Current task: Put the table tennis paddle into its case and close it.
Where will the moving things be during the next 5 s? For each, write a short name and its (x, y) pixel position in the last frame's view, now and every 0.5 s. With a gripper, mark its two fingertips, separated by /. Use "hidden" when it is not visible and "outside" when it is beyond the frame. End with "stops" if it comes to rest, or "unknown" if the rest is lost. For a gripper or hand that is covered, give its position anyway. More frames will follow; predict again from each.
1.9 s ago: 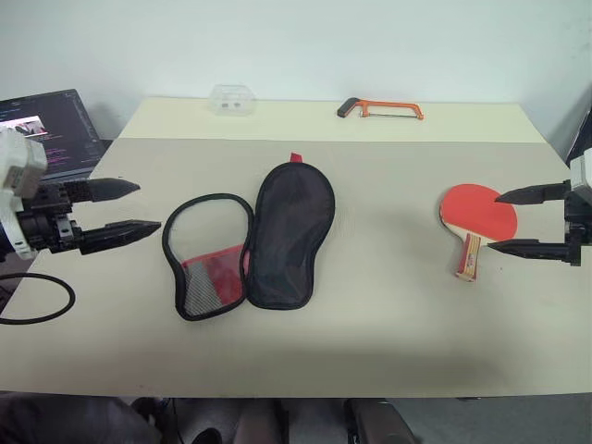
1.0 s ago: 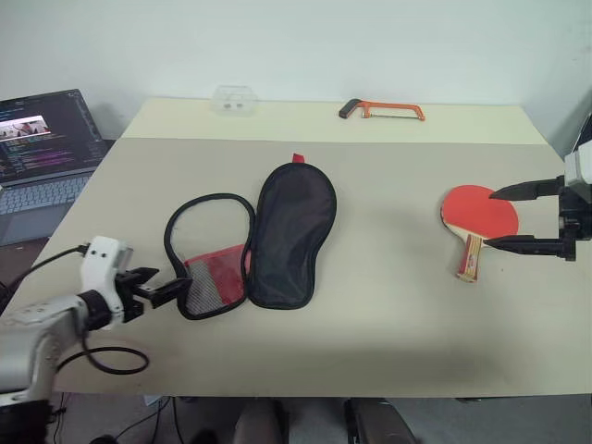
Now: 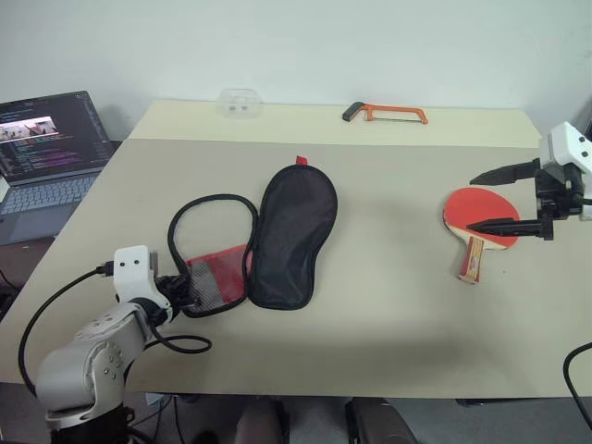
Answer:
black and red paddle case: (257, 242) (298, 205) (331, 201) (374, 189) (406, 192) (415, 192) (381, 193) (395, 198) (391, 198) (383, 198) (373, 197)
left gripper: (192, 296)/(200, 302) (244, 247)/(249, 249) (286, 226)/(291, 228) (338, 205)/(343, 207) (376, 209)/(379, 213) (404, 203)/(407, 206) (339, 218)/(342, 222) (362, 214)/(365, 217) (350, 195)/(369, 208) (320, 181)/(346, 204) (290, 192)/(309, 226)
right gripper: (470, 182)/(466, 227) (462, 183)/(460, 228) (462, 182)/(459, 226) (461, 175)/(458, 220) (460, 169)/(457, 214) (460, 164)/(455, 209) (459, 164)/(455, 210) (453, 166)/(449, 211) (487, 167)/(457, 194) (482, 174)/(461, 181) (453, 166)/(435, 162)

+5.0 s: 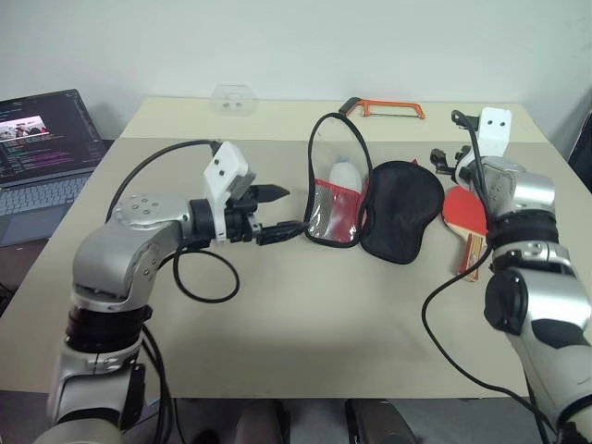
black and red paddle case: (373, 197) (369, 197) (368, 197) (370, 197) (369, 196) (368, 196) (368, 196) (365, 197) (358, 200) stops
blue and white plush keychain: (345, 179) (341, 179) (340, 179) (342, 179) (341, 179) (340, 179) (340, 179) (337, 179) (328, 182) (323, 184) (323, 184)
left gripper: (290, 192)/(309, 226) (297, 208)/(317, 244) (292, 212)/(314, 247) (290, 219)/(310, 253) (287, 217)/(305, 254) (287, 216)/(304, 253) (285, 222)/(302, 258) (285, 221)/(302, 257) (284, 219)/(302, 255) (287, 220)/(306, 256) (289, 217)/(308, 255)
right gripper: (453, 166)/(435, 162) (438, 189)/(426, 180) (430, 191)/(419, 182) (427, 190)/(417, 180) (424, 204)/(416, 194) (421, 207)/(412, 198) (410, 209)/(403, 203) (408, 209)/(403, 204) (408, 199)/(405, 196) (403, 197)/(399, 194) (412, 200)/(407, 196)

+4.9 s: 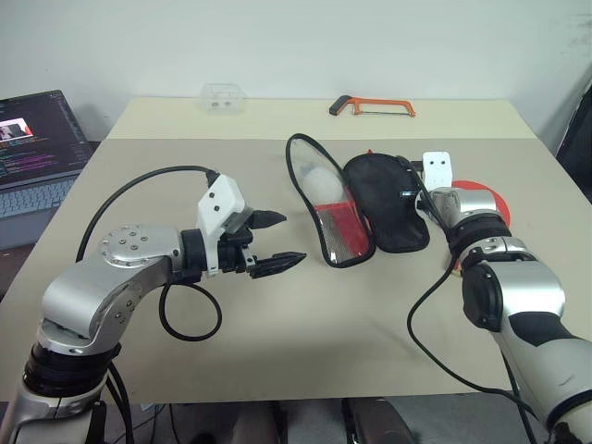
black and red paddle case: (359, 202) (364, 202) (366, 203) (367, 203) stops
red table tennis paddle: (470, 222) (474, 223) (476, 223) (474, 222) (471, 221) (480, 212) (450, 183) (409, 178) (399, 193) (400, 198) (402, 198)
left gripper: (287, 218)/(307, 255) (297, 214)/(312, 252) (307, 214)/(318, 254) (308, 216)/(319, 257) (309, 219)/(320, 260) (308, 219)/(319, 260) (307, 218)/(319, 259) (307, 221)/(319, 261) (305, 222)/(317, 263) (304, 223)/(316, 263) (300, 218)/(313, 259)
right gripper: (403, 198)/(400, 194) (446, 211)/(438, 201) (473, 233)/(463, 220) (470, 239)/(459, 229) (468, 245)/(456, 239) (478, 233)/(469, 229) (453, 209)/(445, 204) (419, 204)/(411, 199) (411, 216)/(402, 211) (413, 221)/(402, 217) (422, 218)/(408, 210)

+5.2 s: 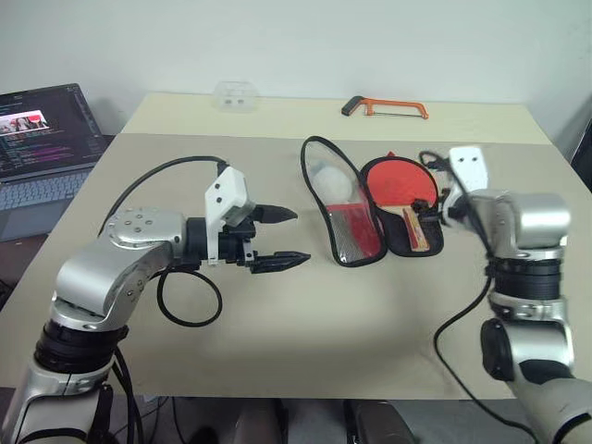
black and red paddle case: (372, 204) (376, 205) (380, 205) (400, 202) (411, 206) (411, 207) (412, 207) (403, 206) (395, 204) (393, 204) (386, 223)
red table tennis paddle: (403, 198) (406, 199) (411, 200) (413, 201) (413, 200) (413, 200) (413, 201) (404, 201) (395, 199) (393, 199) (385, 218)
blue and white plush keychain: (332, 185) (335, 185) (339, 186) (342, 187) (342, 190) (343, 190) (344, 192) (338, 192) (334, 192) (334, 192) (326, 199)
left gripper: (298, 216)/(311, 256) (261, 203)/(278, 236) (292, 202)/(296, 206) (364, 212)/(368, 217) (388, 204)/(392, 210) (380, 170)/(388, 184) (305, 205)/(322, 241) (302, 216)/(318, 253) (302, 217)/(319, 255) (303, 220)/(321, 258) (301, 223)/(318, 261)
right gripper: (427, 216)/(413, 204) (481, 195)/(463, 223) (477, 184)/(466, 223) (489, 180)/(475, 220) (510, 166)/(487, 207) (492, 193)/(471, 209) (470, 239)/(459, 219) (455, 254)/(448, 233) (413, 243)/(410, 228) (407, 240)/(405, 233) (397, 267)/(396, 261)

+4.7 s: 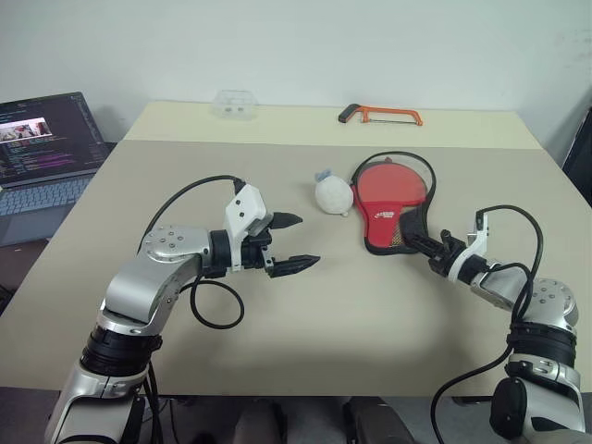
black and red paddle case: (393, 203) (381, 237) (368, 271) (365, 297) (364, 309) (364, 317) (366, 323) stops
red table tennis paddle: (392, 199) (380, 231) (367, 264) (364, 287) (364, 298) (364, 303) stops
blue and white plush keychain: (334, 192) (321, 204) (308, 215) (315, 219) (321, 219) (324, 219) stops
left gripper: (303, 220)/(321, 258) (300, 224)/(316, 263) (297, 229)/(312, 267) (295, 234)/(309, 273) (295, 236)/(308, 276) (296, 237)/(309, 277) (304, 235)/(317, 276) (325, 241)/(338, 282) (343, 250)/(360, 286) (322, 204)/(347, 236) (317, 188)/(342, 210)
right gripper: (406, 241)/(404, 235) (392, 284)/(390, 278) (377, 328)/(376, 322) (375, 361)/(374, 356) (377, 376)/(376, 370) (373, 397)/(377, 382) (405, 380)/(411, 382) (434, 275)/(425, 311) (386, 193)/(364, 215) (388, 231)/(370, 256) (353, 252)/(336, 281)

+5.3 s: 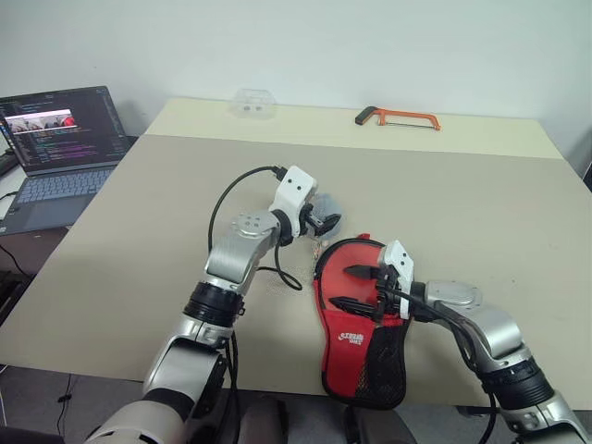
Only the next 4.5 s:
blue and white plush keychain: (324, 217) (326, 218) (330, 213) (353, 198) (399, 206) (407, 229) (398, 228) (391, 214) (394, 217) (399, 220)
left gripper: (320, 200)/(341, 216) (328, 213)/(344, 223) (334, 211)/(342, 215) (354, 198)/(361, 203) (397, 210)/(402, 217) (402, 228)/(407, 235) (387, 218)/(398, 236) (351, 183)/(360, 221) (335, 209)/(352, 243) (353, 253)/(376, 283)
right gripper: (343, 269)/(328, 300) (336, 267)/(322, 297) (336, 266)/(320, 294) (336, 263)/(319, 292) (335, 266)/(318, 295) (334, 268)/(315, 298) (327, 265)/(313, 298) (338, 273)/(328, 308) (372, 244)/(363, 281) (406, 202)/(398, 240)

